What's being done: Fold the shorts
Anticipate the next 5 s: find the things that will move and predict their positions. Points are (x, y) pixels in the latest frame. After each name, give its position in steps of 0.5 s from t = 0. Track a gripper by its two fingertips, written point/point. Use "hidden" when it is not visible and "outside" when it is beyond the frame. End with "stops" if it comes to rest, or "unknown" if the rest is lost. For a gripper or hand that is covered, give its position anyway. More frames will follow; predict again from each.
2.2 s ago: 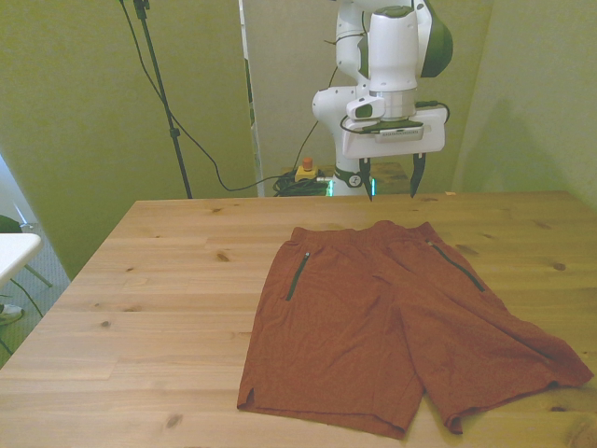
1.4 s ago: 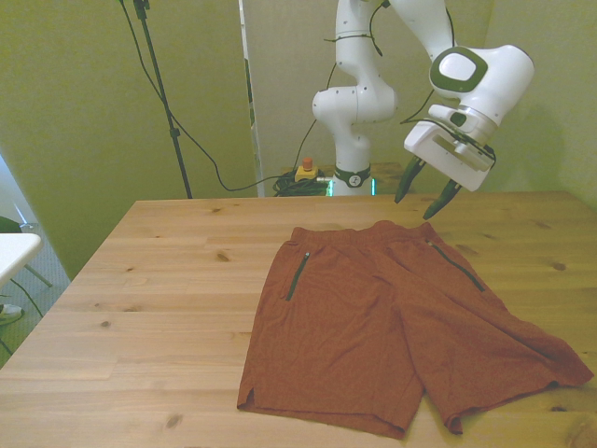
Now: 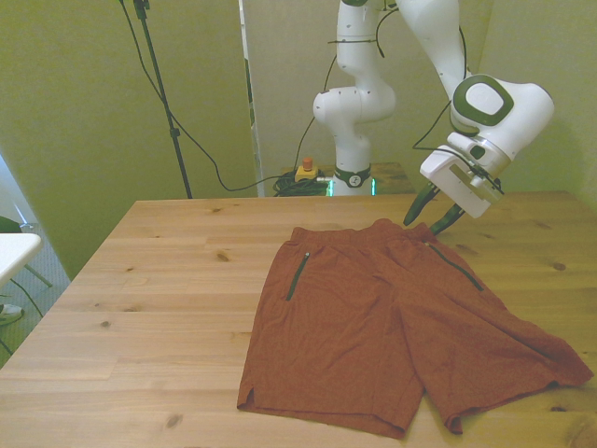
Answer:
rust-orange shorts: (393, 332) (392, 332) (393, 333) (394, 330) (393, 323) (372, 323) (363, 327) stops
gripper: (407, 221)/(428, 236) (410, 227)/(423, 236) (416, 231)/(419, 233) (437, 220)/(437, 220) (409, 187)/(409, 187) (333, 187)/(333, 187) (309, 223)/(309, 223) (303, 229)/(318, 226) (334, 210)/(367, 204) (395, 199)/(432, 197) (440, 239)/(464, 244)

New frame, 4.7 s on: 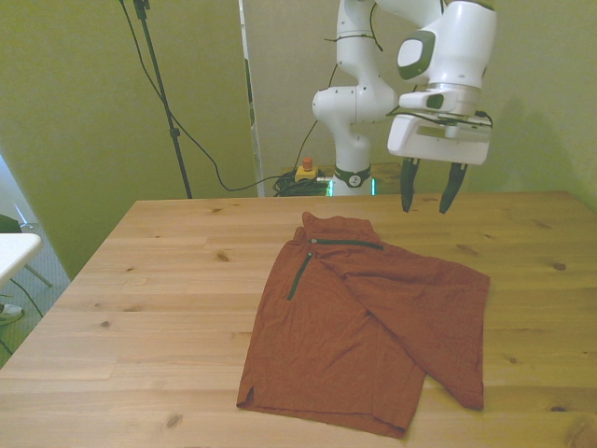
rust-orange shorts: (362, 328) (362, 328) (362, 328) (362, 328) (362, 329) (361, 329) (361, 329) (361, 329) (347, 331) (334, 333) (315, 330)
gripper: (408, 209)/(442, 211) (451, 250)/(472, 255) (444, 262)/(466, 268) (433, 269)/(457, 277) (432, 276)/(458, 287) (438, 284)/(454, 290) (442, 290)/(448, 292) (445, 290)/(445, 290) (381, 268)/(381, 268) (286, 269)/(286, 269) (233, 268)/(233, 268)

